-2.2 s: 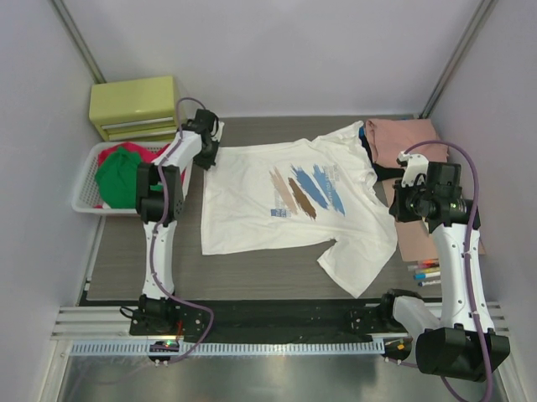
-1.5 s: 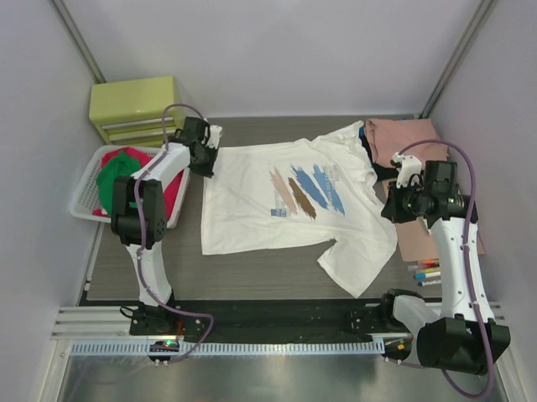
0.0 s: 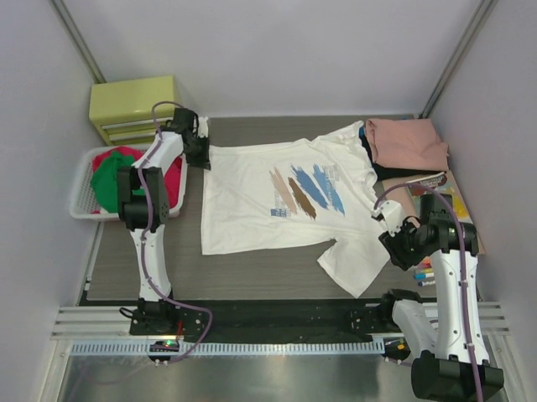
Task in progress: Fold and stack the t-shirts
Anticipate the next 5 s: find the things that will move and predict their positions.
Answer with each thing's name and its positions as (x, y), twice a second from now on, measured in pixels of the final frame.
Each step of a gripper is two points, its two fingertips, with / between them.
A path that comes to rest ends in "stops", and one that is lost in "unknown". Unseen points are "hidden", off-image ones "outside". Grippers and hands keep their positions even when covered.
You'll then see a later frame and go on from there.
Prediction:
robot's left gripper: (209, 168)/(209, 168) (213, 172)/(213, 172) (223, 183)/(223, 183) (205, 168)/(205, 168) (179, 168)/(179, 168) (169, 179)/(169, 179) (176, 182)/(176, 182) stops
robot's right gripper: (392, 260)/(400, 253) (388, 258)/(395, 251) (389, 260)/(397, 252) (389, 255)/(397, 248) (385, 238)/(399, 232) (384, 265)/(397, 259) (383, 274)/(393, 270) (372, 261)/(383, 254) (377, 251)/(379, 250) (382, 247)/(382, 247) (378, 247)/(390, 239)

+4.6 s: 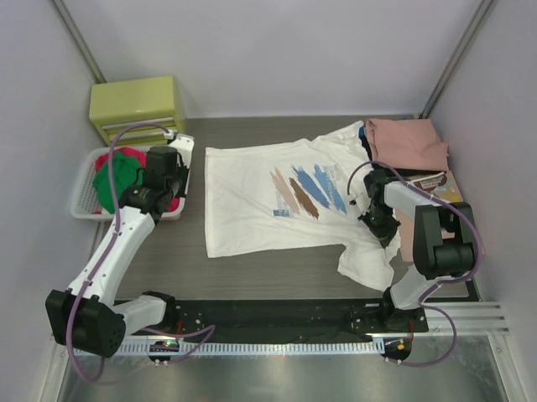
robot's left gripper: (178, 182)/(178, 182) (179, 183)/(179, 183) (199, 195)/(199, 195) (228, 217)/(228, 217) (229, 221)/(229, 221) (216, 217)/(216, 217) (206, 205)/(212, 206) (187, 190)/(198, 193) (176, 185)/(188, 187) (174, 185)/(186, 187) (184, 190)/(185, 190)
robot's right gripper: (384, 246)/(384, 246) (377, 245)/(390, 237) (382, 208)/(401, 201) (378, 217)/(396, 210) (380, 220)/(398, 213) (380, 222)/(398, 215) (386, 246)/(403, 235) (374, 265)/(389, 254) (371, 264)/(383, 254) (376, 261)/(386, 248) (371, 246)/(372, 246)

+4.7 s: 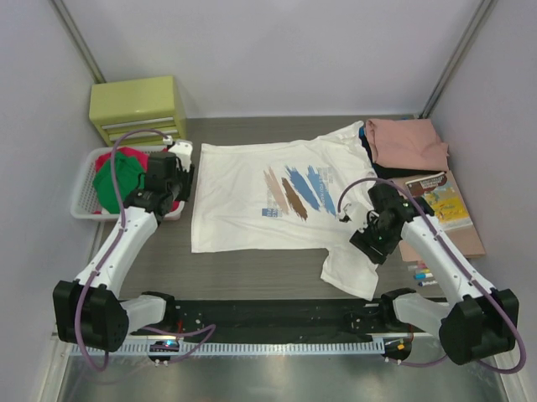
white t-shirt with brush-stroke print: (297, 203) (297, 203) (297, 203) (297, 203) (297, 203) (297, 203) (297, 203) (297, 202) (296, 195) (291, 186) (291, 187)
robot's left gripper: (174, 185)/(187, 187) (184, 187)/(184, 187) (217, 172)/(217, 172) (220, 190)/(220, 190) (198, 163)/(217, 166) (191, 166)/(216, 172) (120, 141)/(157, 141) (114, 155)/(151, 154) (113, 156)/(150, 155) (117, 156)/(153, 156) (129, 160)/(163, 162)
robot's right gripper: (373, 261)/(382, 246) (363, 219)/(363, 219) (330, 187)/(330, 187) (328, 190)/(328, 190) (329, 177)/(350, 167) (322, 199)/(344, 188) (310, 201)/(332, 190) (302, 191)/(324, 181) (297, 177)/(319, 169) (292, 167)/(314, 159) (297, 173)/(320, 165)

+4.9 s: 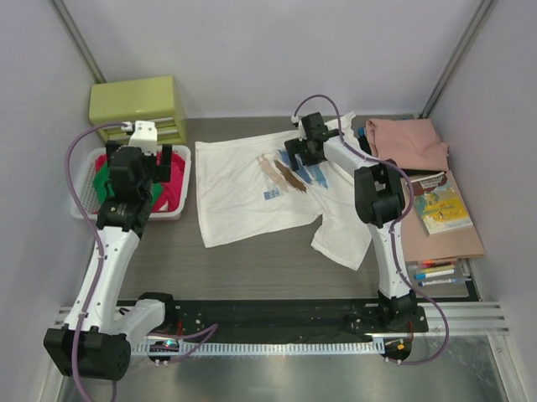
robot's left gripper: (124, 159)/(159, 160) (151, 175)/(182, 178) (191, 208)/(212, 215) (209, 242)/(226, 240) (205, 238)/(227, 233) (200, 247)/(224, 241) (218, 246)/(218, 246) (216, 245)/(216, 245) (212, 232)/(212, 232) (208, 225)/(208, 225) (206, 214)/(206, 214)
robot's right gripper: (293, 169)/(315, 161) (305, 145)/(333, 135) (356, 217)/(384, 201) (359, 229)/(386, 213) (358, 227)/(385, 211) (356, 223)/(383, 207) (355, 222)/(382, 207) (358, 228)/(383, 212) (363, 237)/(387, 220) (364, 248)/(386, 232) (364, 271)/(378, 258)

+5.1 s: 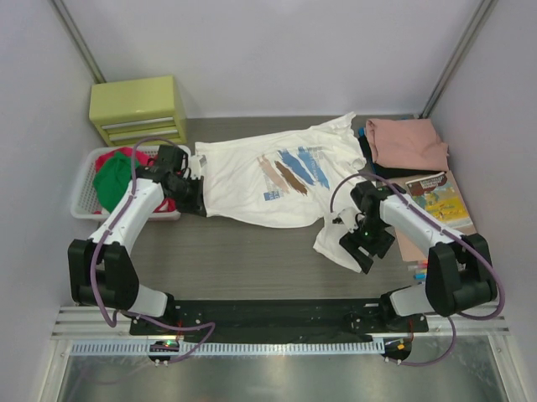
robot's left gripper: (206, 214)/(206, 214) (206, 215)/(206, 215) (206, 215)/(206, 215) (206, 217)/(206, 217) (206, 217)/(206, 217) (206, 217)/(206, 217) (206, 218)/(206, 218) (203, 221)/(203, 221) (201, 226)/(201, 226) (191, 223)/(210, 226) (187, 220)/(206, 223)
robot's right gripper: (364, 272)/(378, 258) (353, 268)/(363, 252) (353, 269)/(362, 254) (356, 278)/(364, 264) (354, 279)/(361, 265) (357, 269)/(357, 269) (352, 243)/(352, 243) (362, 214)/(362, 214) (371, 200)/(371, 200) (361, 207)/(377, 193) (358, 223)/(373, 211)

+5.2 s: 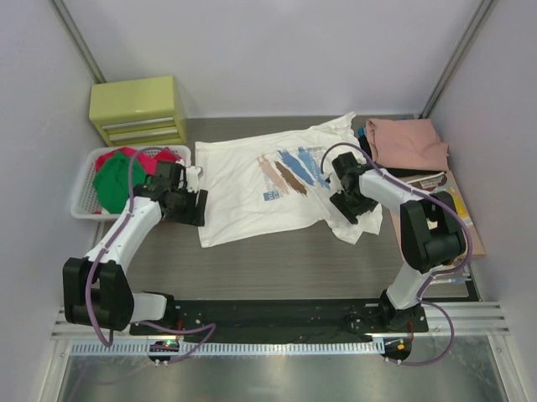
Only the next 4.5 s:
robot's left gripper: (187, 220)/(204, 223) (195, 225)/(198, 226) stops
robot's right gripper: (356, 222)/(369, 211) (356, 220)/(367, 211) (357, 215)/(366, 207) (369, 217)/(369, 217) (365, 238)/(384, 225) (355, 212)/(372, 205) (360, 211)/(366, 209) (359, 214)/(371, 209) (363, 210)/(363, 210) (370, 185)/(370, 185)

